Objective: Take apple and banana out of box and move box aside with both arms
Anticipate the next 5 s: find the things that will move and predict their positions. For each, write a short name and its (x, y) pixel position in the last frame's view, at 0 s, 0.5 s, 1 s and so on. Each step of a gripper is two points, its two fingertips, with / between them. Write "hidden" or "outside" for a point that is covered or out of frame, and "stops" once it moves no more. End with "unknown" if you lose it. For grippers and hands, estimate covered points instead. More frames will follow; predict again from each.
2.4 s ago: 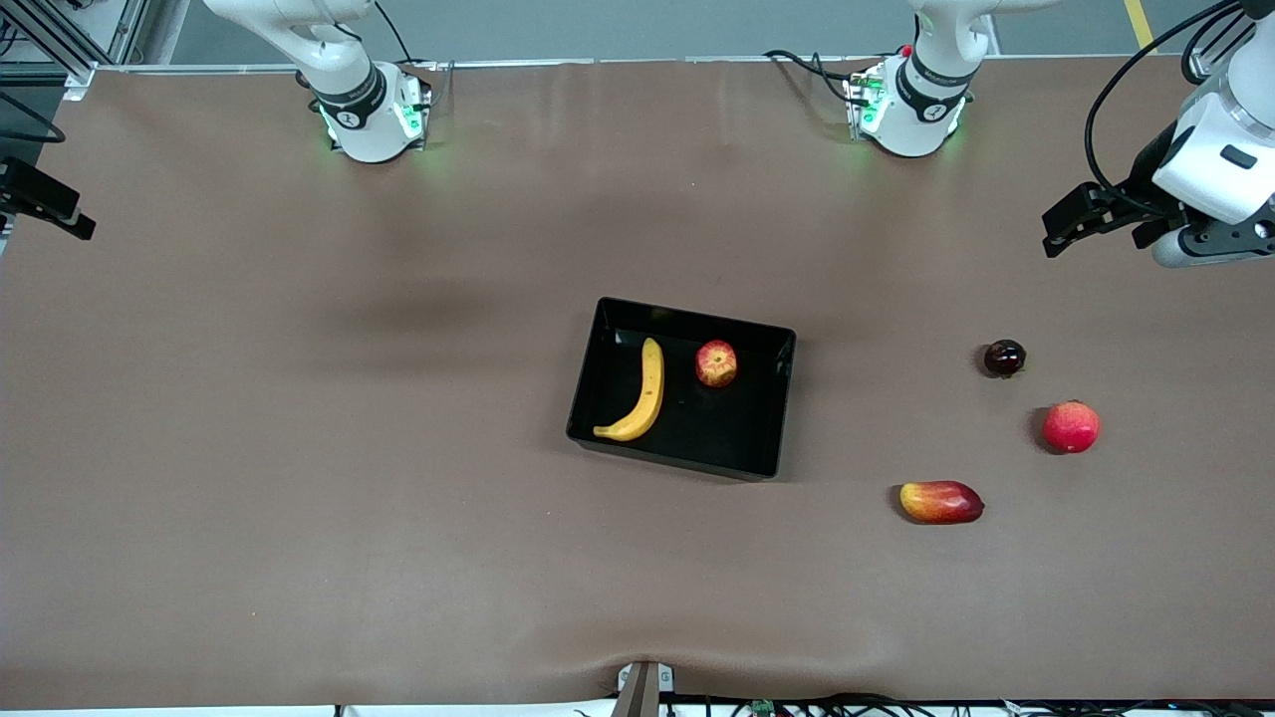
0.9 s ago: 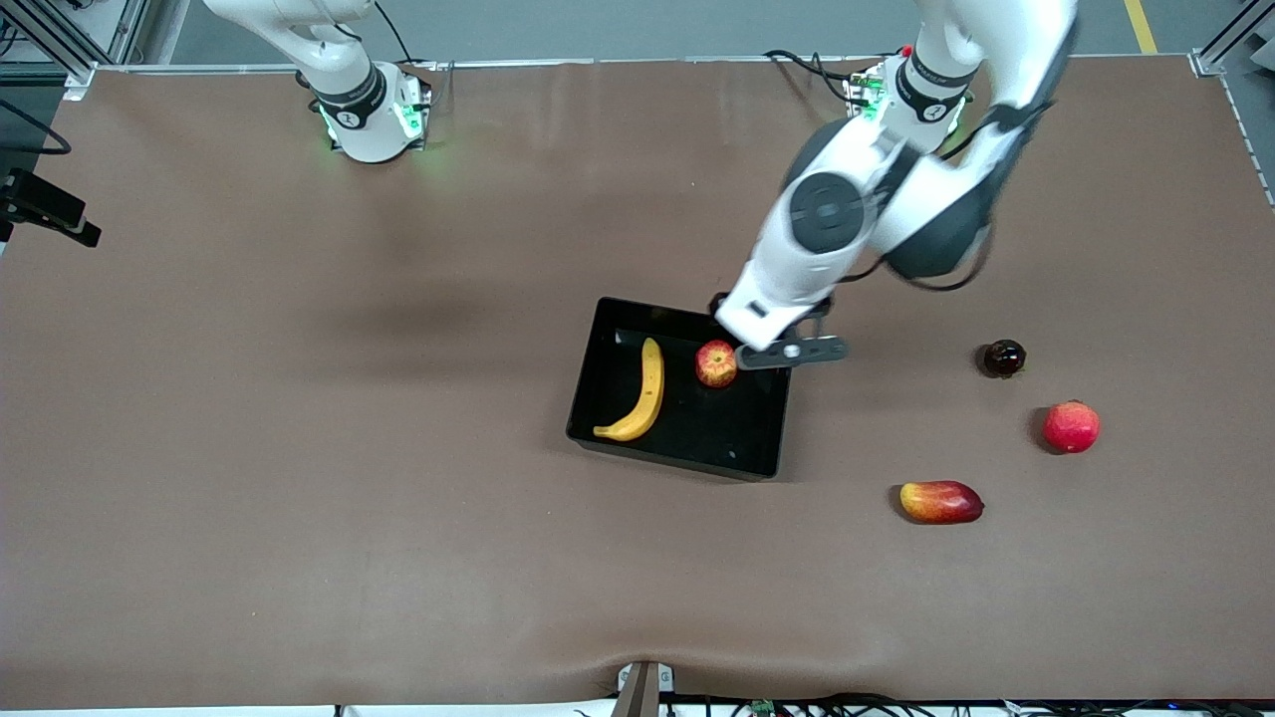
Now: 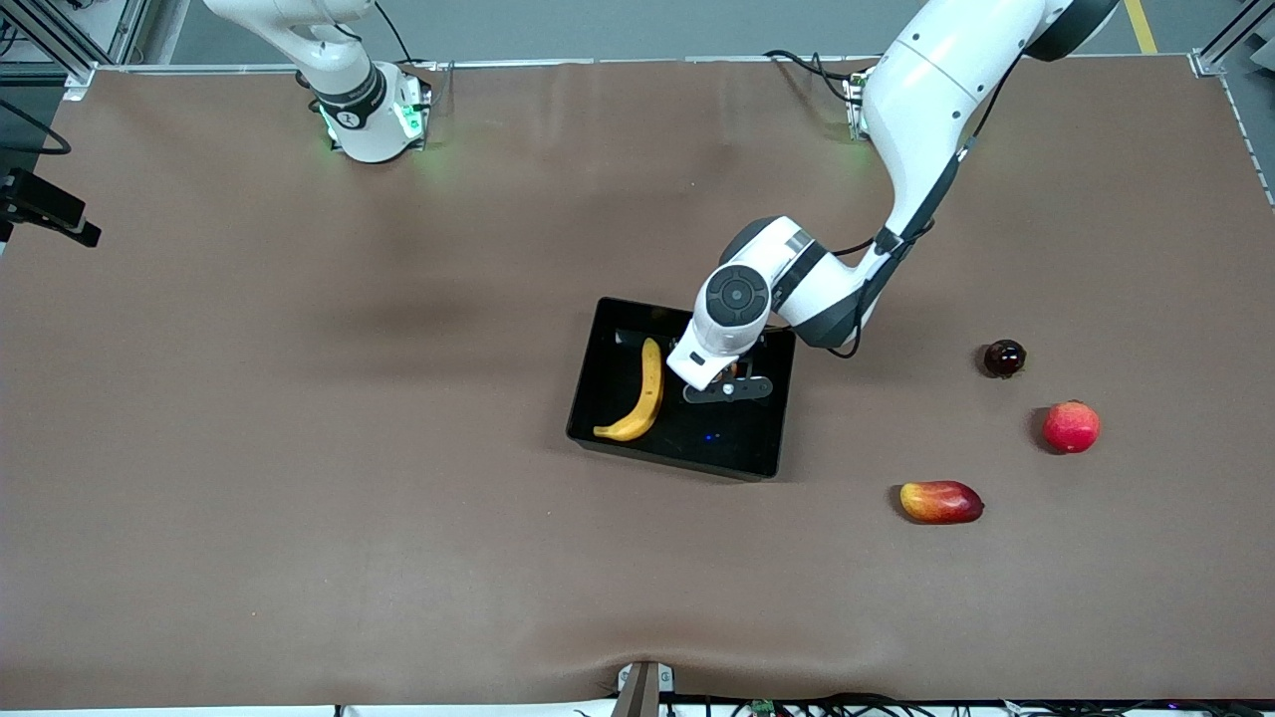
red-yellow apple: (717, 363) (808, 376) (898, 390) (953, 400) (955, 403) (958, 407) hidden (958, 408) stops
robot's left gripper: (689, 358)/(737, 353) (702, 371)/(738, 367) (823, 374)/(866, 367) (952, 394)/(992, 385) (934, 397)/(971, 391) (940, 415)/(994, 407) (887, 414)/(946, 411) (700, 357)/(759, 359) (622, 363)/(676, 367) (601, 369)/(651, 374) (616, 378)/(639, 381)

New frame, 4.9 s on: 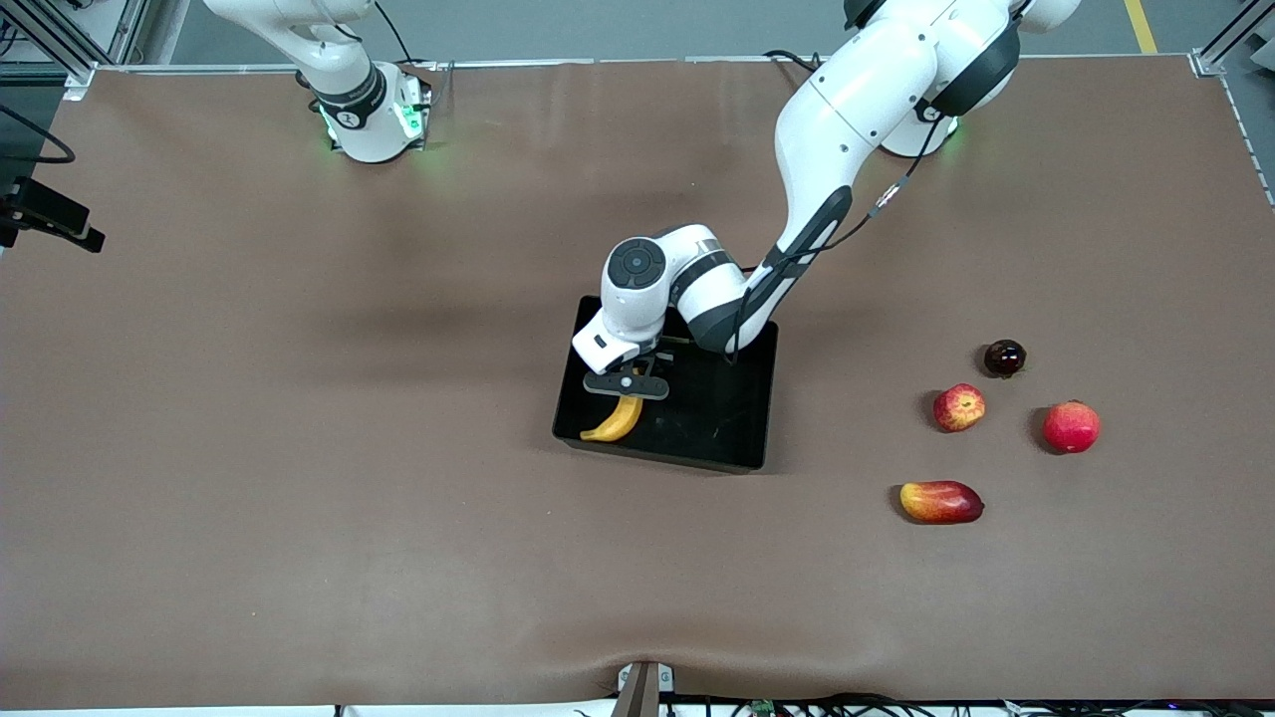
yellow banana: (624, 396) (620, 396) (674, 424) (843, 451) (1013, 479) (1048, 488) (1031, 489) stops
black box: (667, 384) (661, 382) (661, 382) (661, 382) (661, 382) (661, 382) (661, 382) (630, 373) (568, 354) (499, 336) (317, 334)
robot's left gripper: (613, 376)/(643, 379) (626, 381)/(646, 382) (674, 397)/(698, 396) (862, 435)/(888, 433) (1013, 461)/(1037, 455) (1030, 470)/(1051, 463) (1017, 474)/(1037, 468) (1018, 493)/(1068, 478) (1090, 508)/(1156, 491) (1136, 454)/(1211, 436) (1178, 389)/(1260, 377)
robot's right gripper: (23, 244)/(103, 248) (24, 245)/(104, 250) (46, 264)/(123, 268) (151, 327)/(222, 324) (310, 340)/(373, 332) (473, 355)/(533, 349) (535, 371)/(587, 368) (564, 374)/(574, 373) (527, 368)/(531, 368) (382, 334)/(386, 335) (185, 340)/(189, 340)

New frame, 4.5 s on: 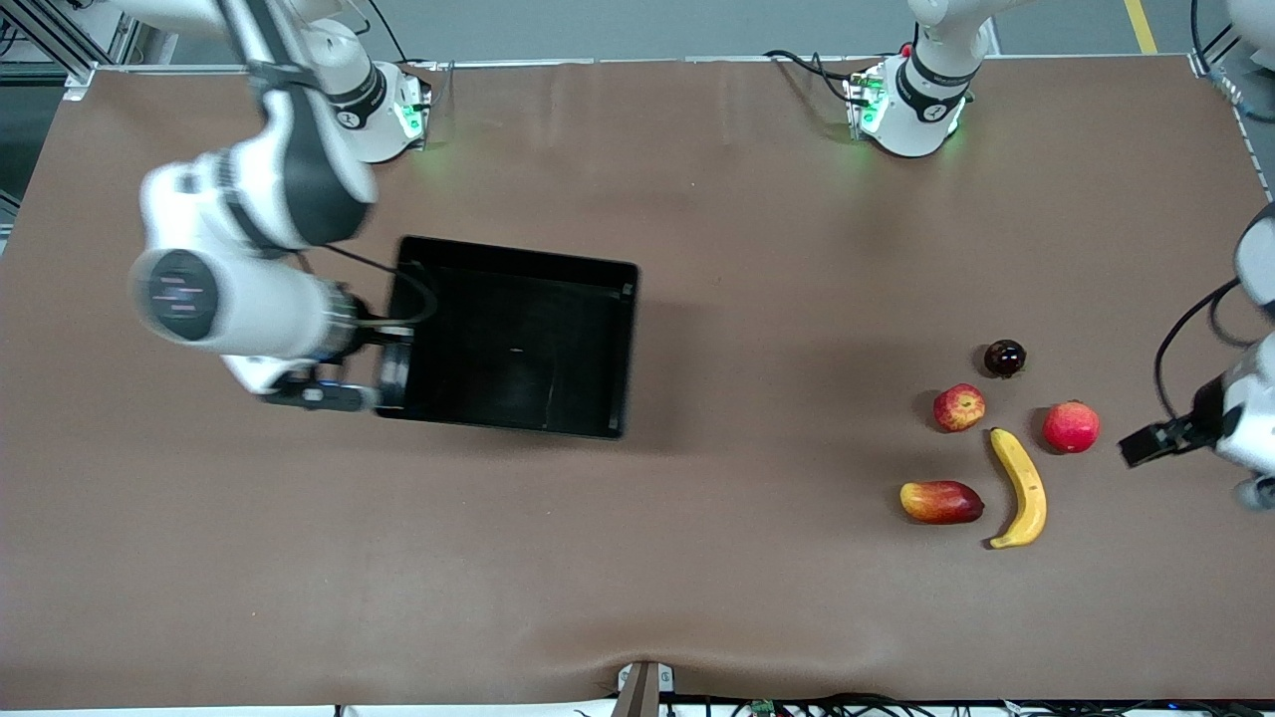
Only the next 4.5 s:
black box: (510, 337) (328, 334) (253, 338) (263, 348) (276, 349) stops
robot's left gripper: (1133, 459)/(1207, 440) (1179, 392)/(1262, 379) (1149, 312)/(1236, 302) (1126, 274)/(1214, 265) (1125, 272)/(1212, 262) (1133, 269)/(1221, 258) (1134, 268)/(1222, 258) (1128, 267)/(1215, 258) (1116, 260)/(1202, 252) (1098, 258)/(1185, 252)
robot's right gripper: (392, 336)/(396, 336) (197, 340)/(201, 340) (133, 341)/(136, 341) (167, 348)/(169, 348) (187, 346)/(193, 346) (118, 343)/(153, 340) outside/(19, 329) outside/(71, 314) (63, 276)/(153, 259) (69, 250)/(146, 237)

